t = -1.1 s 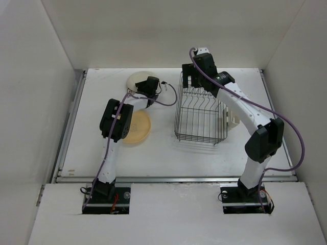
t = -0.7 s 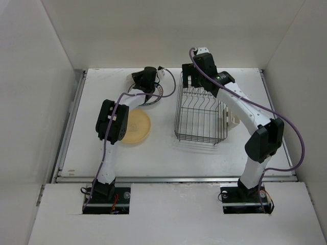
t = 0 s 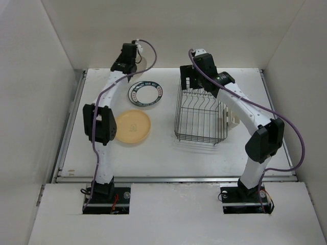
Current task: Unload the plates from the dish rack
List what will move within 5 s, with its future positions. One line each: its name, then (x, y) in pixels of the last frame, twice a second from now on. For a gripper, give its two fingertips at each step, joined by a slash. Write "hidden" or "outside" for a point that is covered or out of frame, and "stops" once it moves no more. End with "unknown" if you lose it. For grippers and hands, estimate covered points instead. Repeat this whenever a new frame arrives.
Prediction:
cream plate: (133, 68) (133, 99) (132, 126) stops
robot's left gripper: (115, 65)/(116, 66) (102, 86)/(103, 87) (115, 116)/(124, 120) (135, 99)/(144, 110) (147, 94)/(156, 105) (146, 93)/(155, 104) (135, 91)/(148, 102) (130, 128)/(141, 138) (129, 126)/(141, 135) (101, 92)/(121, 99) (47, 116)/(70, 112)
robot's right gripper: (182, 84)/(199, 82) (180, 88)/(196, 85) (180, 90)/(196, 88) (181, 89)/(197, 87) (183, 88)/(200, 86) (182, 89)/(199, 87) (181, 88)/(198, 85) (184, 89)/(201, 87) (186, 88)/(203, 86) (249, 74)/(268, 85) (279, 84)/(298, 99)

